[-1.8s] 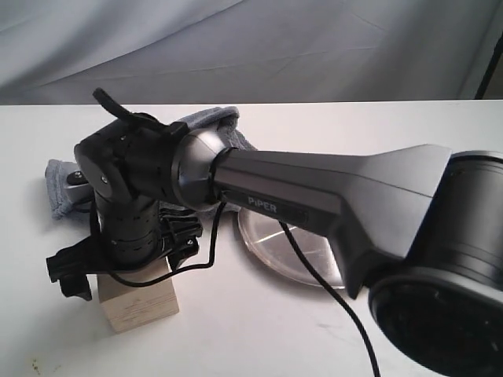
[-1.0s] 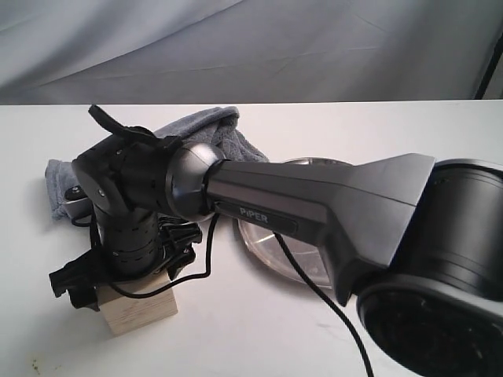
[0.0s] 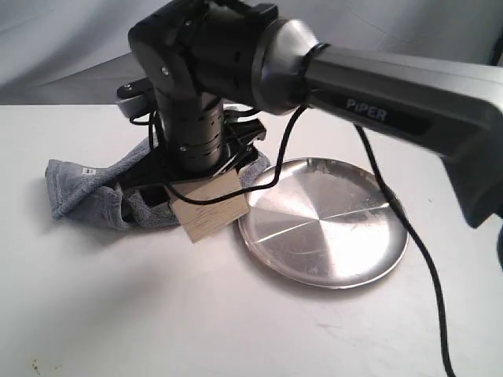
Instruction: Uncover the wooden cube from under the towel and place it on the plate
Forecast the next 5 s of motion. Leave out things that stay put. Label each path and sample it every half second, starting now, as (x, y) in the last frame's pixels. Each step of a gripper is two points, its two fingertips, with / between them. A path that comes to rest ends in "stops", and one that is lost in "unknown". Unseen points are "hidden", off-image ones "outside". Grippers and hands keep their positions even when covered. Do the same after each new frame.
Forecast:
wooden cube: (207, 200) (255, 166) (327, 157) (406, 172) (348, 202) (345, 200) (344, 210) stops
robot's right gripper: (165, 207)/(225, 180) (217, 165)/(273, 144) (277, 150)/(329, 134) (365, 168)/(424, 156) (319, 198)/(368, 191) (319, 200)/(364, 187) (320, 215)/(362, 199) (320, 216)/(362, 200) (315, 215)/(365, 195) (315, 182)/(369, 159) (348, 160)/(370, 142)

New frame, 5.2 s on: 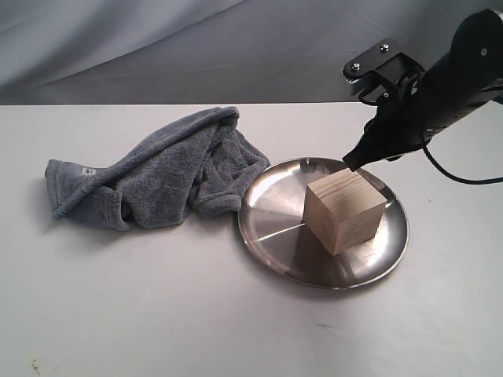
robot's right gripper: (367, 151)/(373, 146) (454, 156)/(454, 156) outside outside outside outside outside outside outside stops

